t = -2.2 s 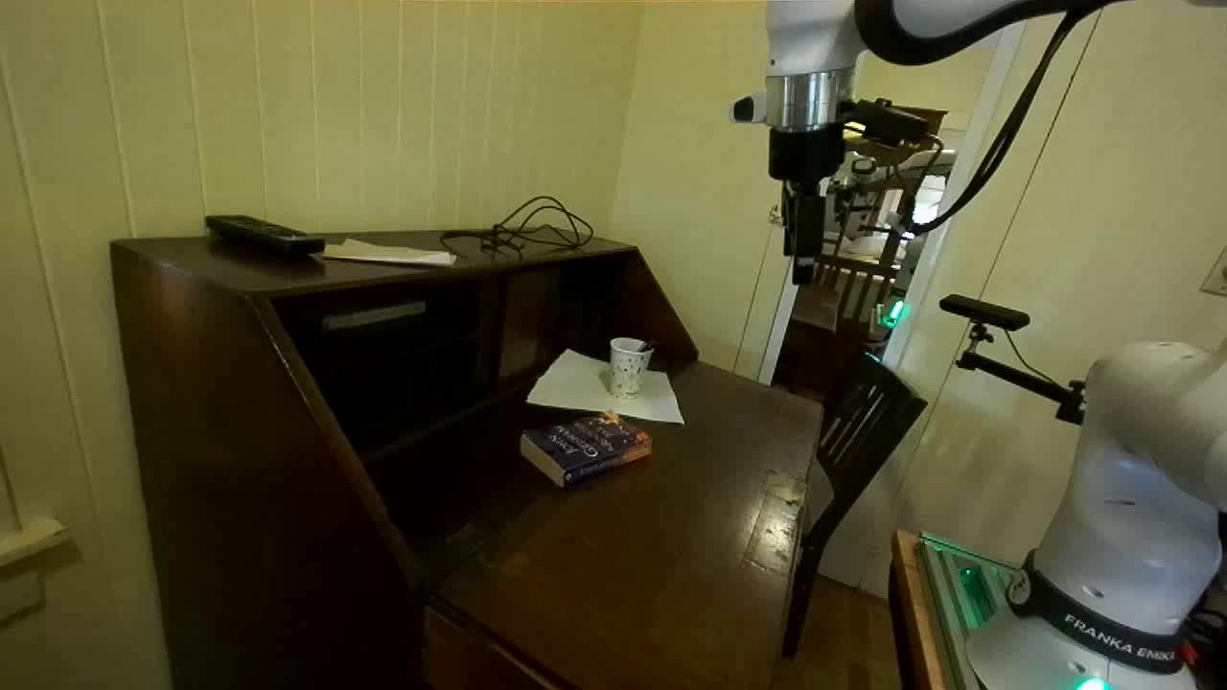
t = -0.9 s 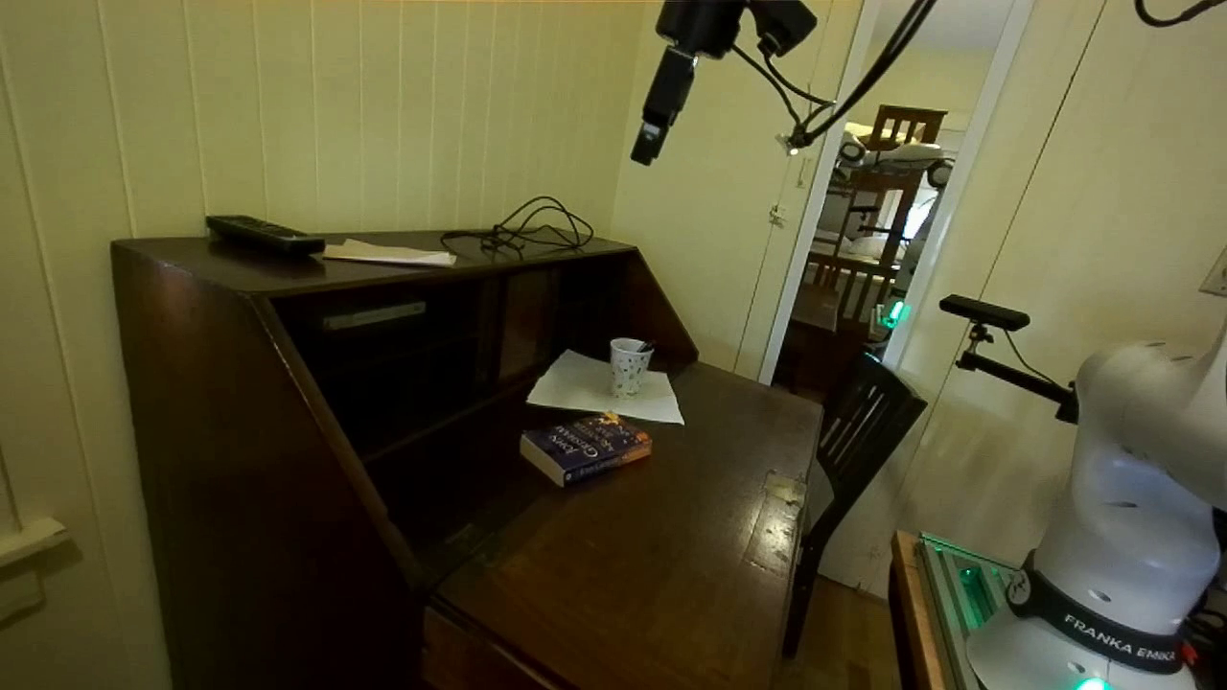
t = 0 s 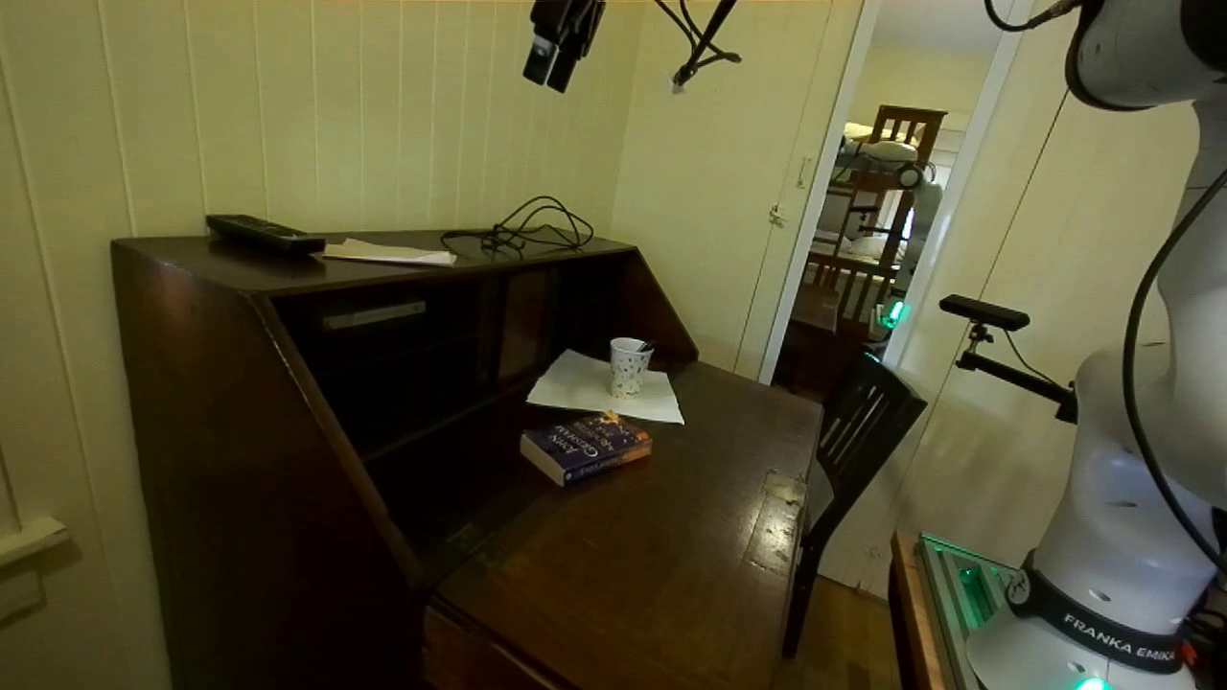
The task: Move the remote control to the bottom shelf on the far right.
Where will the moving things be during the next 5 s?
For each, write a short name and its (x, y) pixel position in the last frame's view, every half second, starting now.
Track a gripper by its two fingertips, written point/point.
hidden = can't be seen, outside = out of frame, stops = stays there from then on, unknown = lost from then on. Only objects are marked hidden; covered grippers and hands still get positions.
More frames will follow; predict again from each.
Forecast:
gripper: (557, 89)/(535, 82) (516, 69)/(480, 56) (384, 49)/(329, 36) (355, 96)/(298, 89) (347, 104)/(288, 96) (343, 148)/(286, 147) (369, 205)/(318, 212) (371, 224)/(321, 235) (366, 221)/(315, 231) (345, 227)/(292, 237) (336, 229)/(281, 239)

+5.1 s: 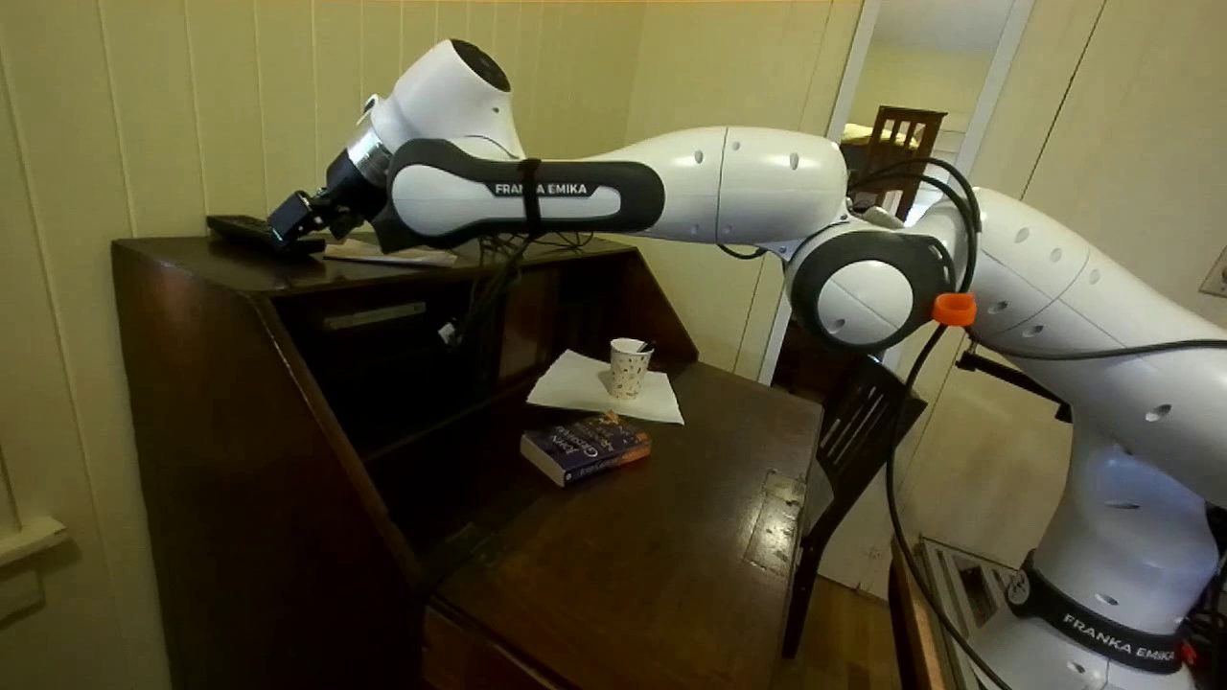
black remote control: (265, 234) (265, 234) (265, 234) (264, 234) (263, 232) (270, 215) (300, 165) hidden hidden hidden hidden
gripper: (334, 232)/(280, 243) (328, 237)/(272, 250) (328, 239)/(272, 248) (319, 244)/(269, 251) (308, 243)/(270, 249) (320, 231)/(282, 236) (333, 174)/(292, 172) (414, 138)/(375, 129) (499, 142)/(464, 131) (560, 184)/(528, 176) (645, 235)/(615, 226)

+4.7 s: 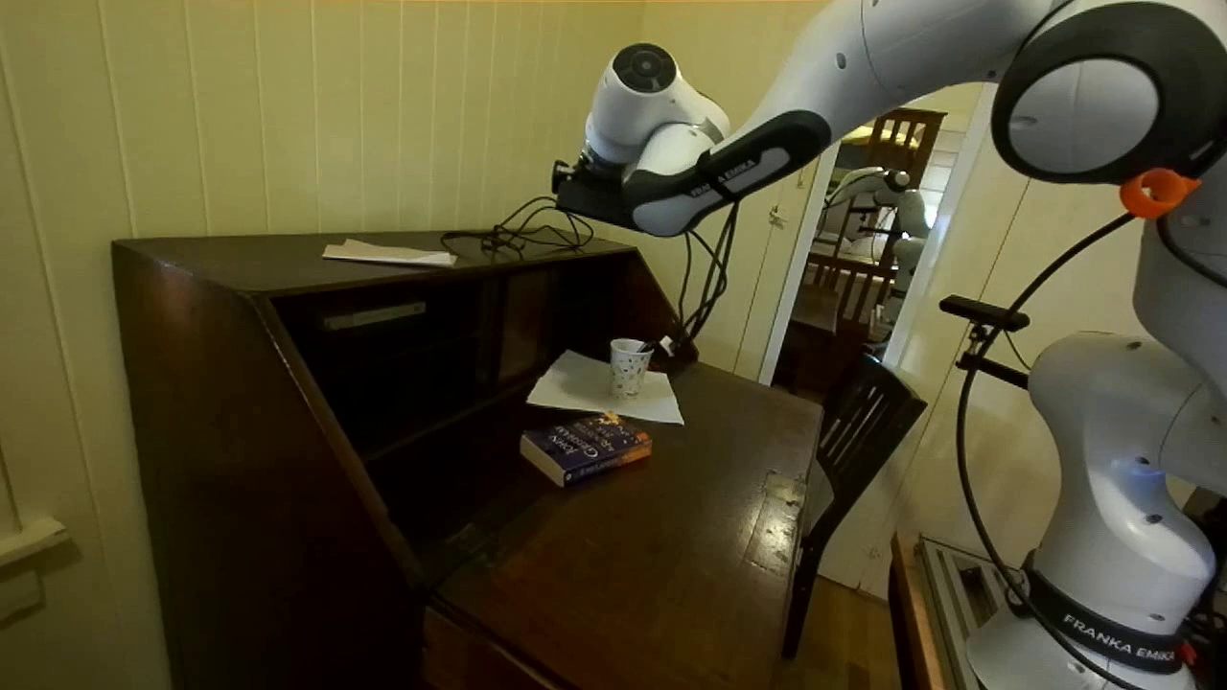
black remote control: hidden hidden (677, 236) (668, 245) (659, 255) (651, 266) (647, 268) (637, 280) (627, 283) (623, 284) (618, 287)
gripper: (599, 209)/(569, 200) (676, 254)/(647, 243) (684, 266)/(656, 255) (692, 273)/(663, 269) (688, 265)/(662, 269) (675, 280)/(652, 283) (674, 280)/(651, 281) (660, 289)/(638, 294) (644, 290)/(626, 297) (651, 291)/(633, 298) (639, 300)/(621, 307)

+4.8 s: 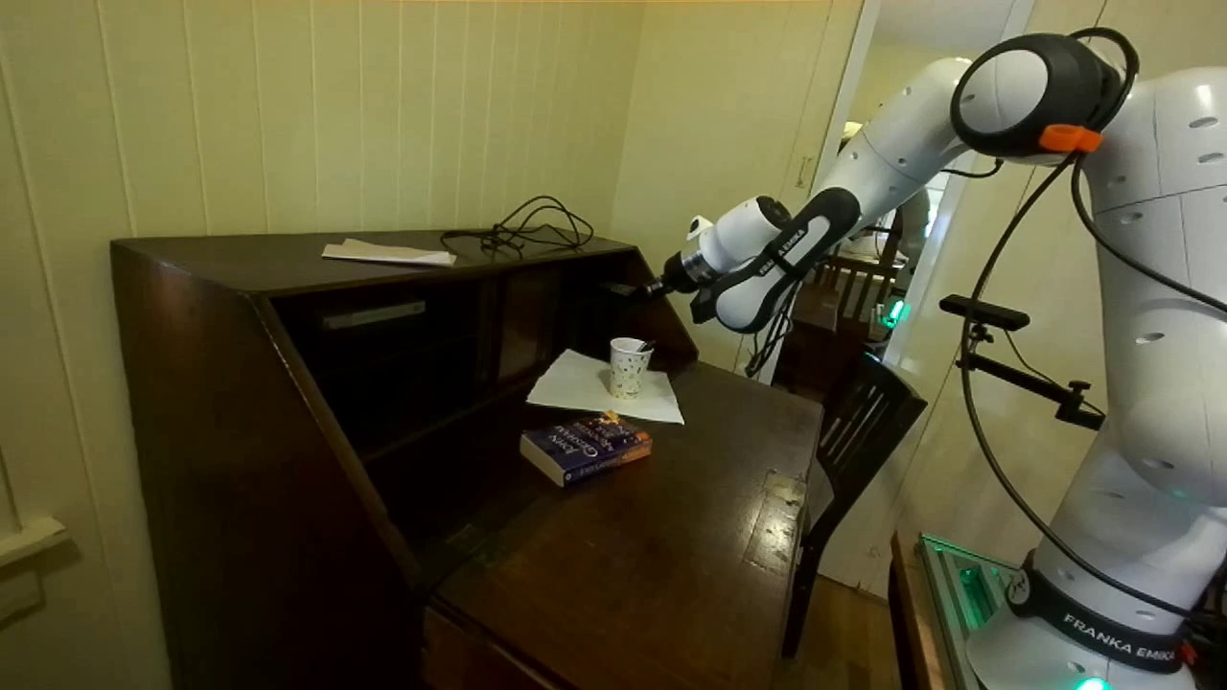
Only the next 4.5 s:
black remote control: (623, 289) (611, 282) (599, 279) (589, 275) (579, 281) (573, 286) (569, 288) hidden hidden hidden
gripper: (647, 298)/(630, 305) (630, 289)/(613, 296) (614, 289)/(596, 295) (601, 289)/(584, 294) (596, 290)/(579, 297) (579, 292)/(563, 299) (586, 287)/(561, 299) (591, 285)/(566, 296) (625, 276)/(602, 285) (699, 272)/(675, 283)

